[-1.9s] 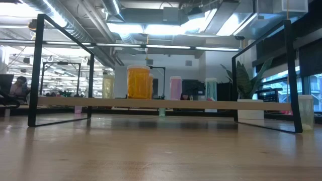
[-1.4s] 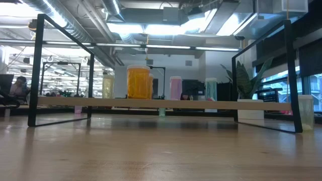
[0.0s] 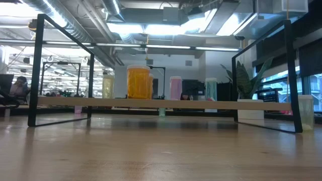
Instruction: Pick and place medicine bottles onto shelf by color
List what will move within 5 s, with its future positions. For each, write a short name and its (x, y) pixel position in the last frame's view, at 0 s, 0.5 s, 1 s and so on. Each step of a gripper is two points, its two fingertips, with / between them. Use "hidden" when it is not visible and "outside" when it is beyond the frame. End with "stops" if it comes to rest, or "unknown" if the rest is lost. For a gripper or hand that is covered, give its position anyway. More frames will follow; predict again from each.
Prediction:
translucent green medicine bottle: hidden hidden (108, 17) (153, 4) (157, 6) (150, 51) (143, 98) (138, 103) (133, 109) (135, 89) (108, 77)
robot's left gripper: outside outside (108, 5)/outside outside outside (156, 41)/(152, 34) (150, 82)/(144, 80) (145, 96)/(139, 95) (129, 99)/(124, 98) (137, 75)/(134, 70) (110, 67)/(105, 60)

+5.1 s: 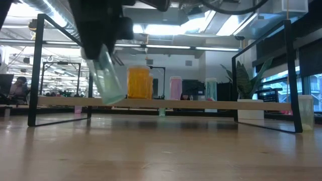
translucent green medicine bottle: (103, 75) (47, 85) (24, 99) (13, 106) stops
robot's left gripper: (98, 67)/(92, 60) (22, 84)/(2, 78) (19, 91)/outside (23, 92)/outside (34, 85)/outside (57, 17)/outside outside outside outside stops

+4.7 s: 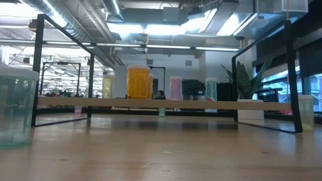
robot's right gripper: outside outside outside outside outside outside outside/(2, 28) outside/(8, 45) outside/(17, 74) outside/(16, 85) outside/(11, 84)

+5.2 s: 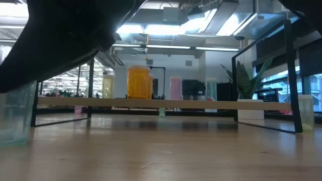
translucent green medicine bottle: (12, 106) (14, 98) (30, 19) hidden hidden hidden (217, 35) (217, 52) (217, 74) (219, 87) (218, 87)
robot's right gripper: (1, 83)/(15, 84) (1, 77)/(16, 79) outside outside outside outside (213, 8)/(214, 13) (208, 51)/(208, 52) (212, 66)/(210, 67) (217, 76)/(215, 75) (217, 79)/(215, 78)

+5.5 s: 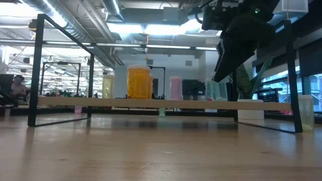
robot's right gripper: (217, 78)/(215, 78) (217, 79)/(215, 78) (217, 79)/(214, 78) (209, 65)/(206, 65) (213, 13)/(209, 17) outside outside outside/(320, 44) outside/(321, 50) outside/(305, 54) outside/(308, 76)

